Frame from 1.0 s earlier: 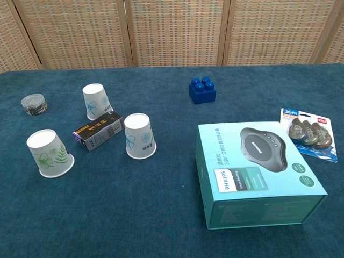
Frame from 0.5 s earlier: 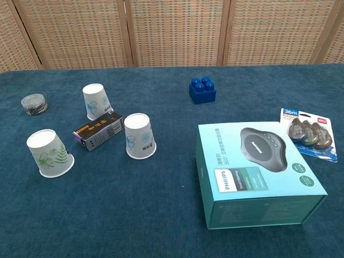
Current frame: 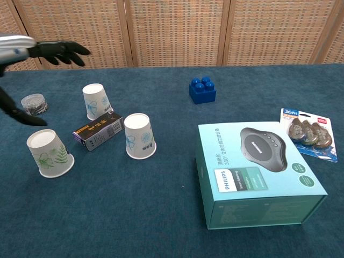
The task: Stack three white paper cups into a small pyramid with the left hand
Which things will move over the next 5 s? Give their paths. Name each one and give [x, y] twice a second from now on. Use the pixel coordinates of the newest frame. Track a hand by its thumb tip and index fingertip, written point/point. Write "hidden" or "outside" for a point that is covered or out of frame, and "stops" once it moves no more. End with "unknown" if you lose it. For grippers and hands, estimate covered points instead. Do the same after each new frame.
white paper cup with blue flowers: [140, 136] [140, 136] [137, 136] [129, 139] [107, 145] [89, 152] [82, 154] stops
left robot hand: [45, 124]/[89, 53] [120, 140]/[150, 98] [134, 143]/[150, 114] [131, 145]/[141, 121] [107, 150]/[117, 124] [87, 157]/[97, 131] [80, 159]/[92, 132] [75, 147]/[99, 102] [73, 118]/[98, 59] [75, 100]/[93, 48] [89, 103]/[101, 66]

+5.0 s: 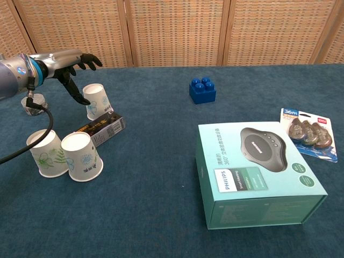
white paper cup with blue flowers: [97, 102] [97, 102] [93, 100] [91, 89] [82, 80] [60, 95] [52, 117] [53, 121] stops
left robot hand: [89, 103]/[101, 66] [101, 104]/[106, 84] [97, 97]/[98, 81] [94, 85]/[93, 69] [83, 76]/[86, 58] [57, 91]/[65, 71] [47, 114]/[57, 93] [49, 120]/[65, 98] [45, 121]/[82, 90] [42, 117]/[94, 64] outside

